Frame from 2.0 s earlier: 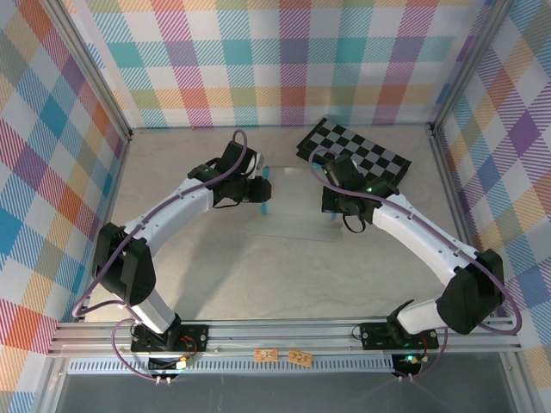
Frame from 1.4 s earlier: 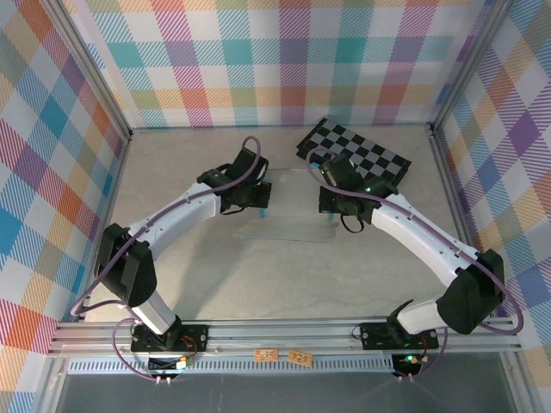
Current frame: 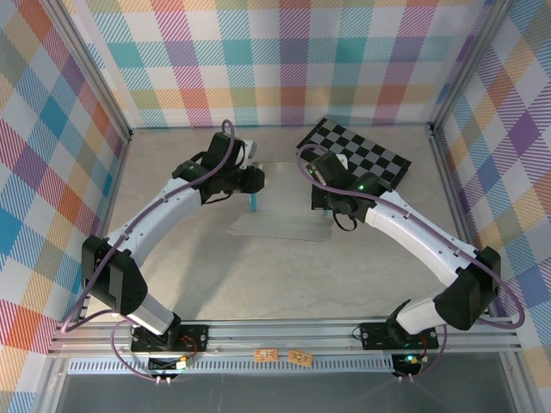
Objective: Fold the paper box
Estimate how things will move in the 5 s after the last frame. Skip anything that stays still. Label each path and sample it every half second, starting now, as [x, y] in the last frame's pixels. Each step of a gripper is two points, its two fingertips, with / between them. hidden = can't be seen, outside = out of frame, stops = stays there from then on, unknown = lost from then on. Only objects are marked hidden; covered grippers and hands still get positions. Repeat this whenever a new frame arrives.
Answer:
blue and tan cardboard box: [288, 203] [288, 204] [287, 204] [287, 204] [288, 201] [293, 197] [298, 200] [282, 214] stops
robot's left gripper: [252, 180]/[261, 181] [251, 183]/[259, 184] [255, 187]/[255, 187] [252, 184]/[252, 184] [249, 177]/[264, 179] [246, 166]/[263, 163] [224, 156]/[241, 151] [225, 184]/[241, 181] [213, 187]/[230, 184] [199, 208]/[210, 203] [197, 219]/[208, 215]
robot's right gripper: [326, 193]/[326, 193] [326, 195]/[327, 195] [326, 195]/[326, 195] [327, 195]/[327, 195] [328, 196]/[329, 196] [330, 201]/[331, 202] [306, 227]/[306, 227] [287, 242]/[290, 251] [296, 180]/[308, 196] [256, 196]/[275, 196] [249, 199]/[260, 198]

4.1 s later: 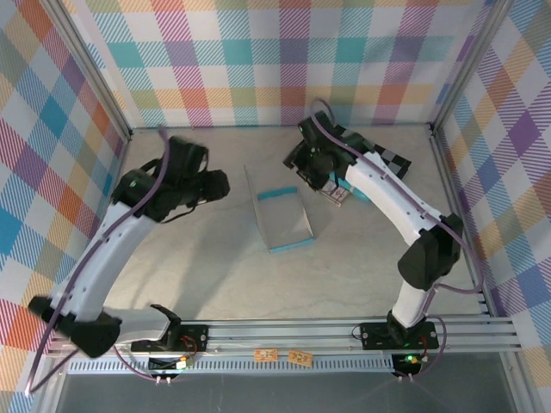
blue and tan cardboard box: [278, 216] [278, 216] [279, 216] [282, 222] [291, 225] [297, 226] [297, 226] [297, 226] [297, 225] [298, 219] [298, 214]
robot's left gripper: [206, 188]/[222, 184] [199, 210]/[210, 205] [197, 219]/[208, 215] [200, 224]/[212, 220] [207, 224]/[218, 221] [218, 235]/[229, 232] [233, 220]/[244, 221] [247, 215]/[257, 218] [254, 212]/[262, 214] [259, 207]/[261, 207] [264, 204]/[264, 204]
robot's right gripper: [289, 167]/[304, 180] [253, 199]/[272, 199] [251, 199]/[259, 199] [271, 193]/[271, 193] [297, 193]/[297, 193] [298, 185]/[302, 197] [348, 174]/[365, 183] [333, 200]/[346, 200] [329, 202]/[340, 200] [328, 204]/[335, 202] [332, 201]/[334, 200]

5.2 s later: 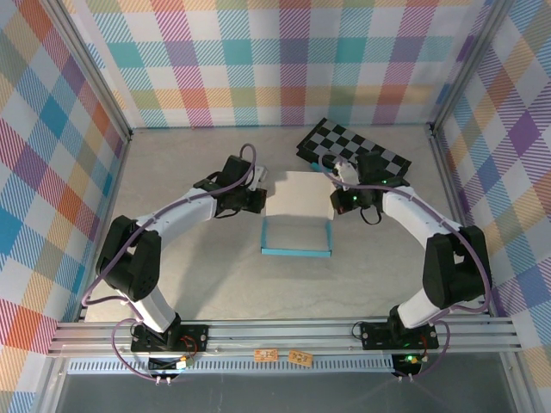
blue and tan cardboard box: [299, 213] [289, 202] [276, 202] [272, 203] [272, 208] [270, 210] [269, 208] [266, 205] stops
robot's left gripper: [263, 201]/[263, 201] [257, 195]/[257, 195] [247, 191]/[247, 191] [244, 190]/[244, 190] [241, 199]/[241, 199] [240, 201]/[241, 201] [241, 202]/[241, 202] [244, 212]/[244, 212] [241, 205]/[251, 204] [224, 183]/[237, 182] [215, 191]/[228, 191]
robot's right gripper: [332, 201]/[332, 201] [321, 192]/[321, 192] [308, 191]/[309, 190] [305, 193]/[306, 193] [302, 197]/[302, 196] [300, 197]/[300, 197] [299, 199]/[300, 199] [299, 218]/[300, 218] [298, 211]/[310, 208] [302, 186]/[314, 182] [294, 187]/[303, 181]

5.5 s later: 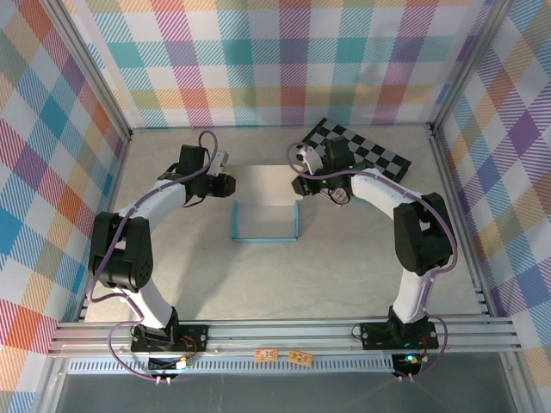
blue and tan cardboard box: [265, 202] [265, 195] [267, 194] [259, 189] [259, 198] [256, 206] [255, 210] [256, 210] [262, 202] [267, 183] [264, 180]
robot's left gripper: [226, 185]/[233, 185] [232, 184]/[232, 184] [234, 182]/[234, 182] [231, 180]/[231, 180] [229, 188]/[229, 188] [227, 195]/[227, 195] [226, 202]/[226, 202] [231, 206]/[231, 206] [237, 206]/[237, 206] [241, 218]/[242, 218] [238, 189]/[251, 188]
robot's right gripper: [293, 186]/[299, 181] [295, 184]/[298, 182] [297, 182]/[297, 181] [290, 185]/[290, 185] [288, 184]/[288, 184] [286, 192]/[286, 192] [286, 197]/[286, 197] [290, 197]/[290, 197] [294, 201]/[298, 200] [296, 205]/[304, 204] [317, 166]/[332, 165]

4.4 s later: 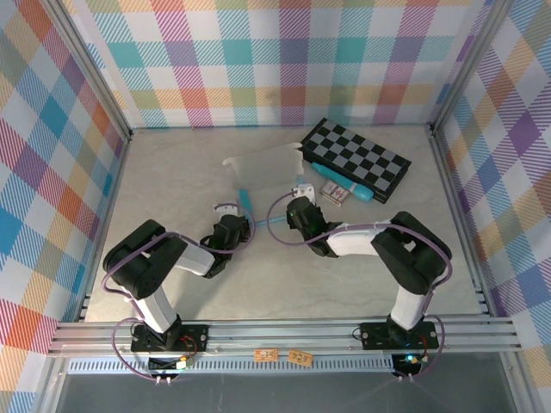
blue and tan cardboard box: [268, 183] [264, 180] [264, 180] [264, 180] [264, 181] [262, 183] [265, 186] [268, 189] [270, 192] [266, 195] [263, 197]
robot's left gripper: [241, 218]/[241, 218] [238, 207]/[251, 207] [229, 202]/[239, 197] [245, 220]/[254, 212] [237, 220]/[246, 211] [234, 224]/[243, 216] [239, 216]/[246, 211] [242, 218]/[247, 214] [246, 222]/[250, 221] [244, 225]/[245, 224] [237, 228]/[242, 227]
robot's right gripper: [295, 205]/[303, 204] [307, 186]/[323, 185] [309, 165]/[321, 166] [296, 177]/[308, 178] [295, 180]/[305, 178] [294, 191]/[298, 190] [304, 203]/[305, 203] [305, 207]/[306, 206] [304, 208]/[305, 207] stops

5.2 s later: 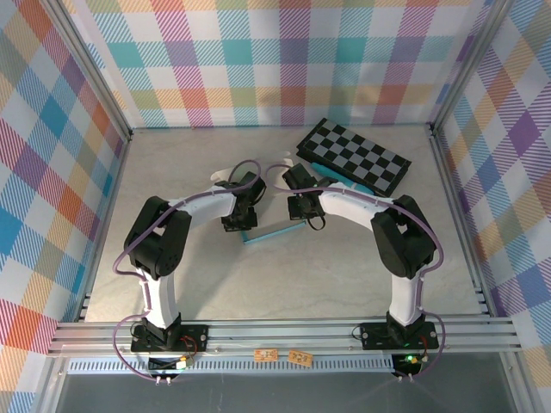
blue and tan cardboard box: [263, 198] [263, 198] [261, 198] [261, 194] [261, 194] [261, 194] [261, 193] [261, 191] stops
robot's left gripper: [238, 228]/[242, 228] [238, 227]/[238, 227] [240, 224]/[241, 224] [239, 230]/[240, 230] [234, 234]/[244, 232] [241, 232]/[243, 231] [234, 230]/[243, 228] [235, 219]/[248, 214] [238, 217]/[243, 216] stops

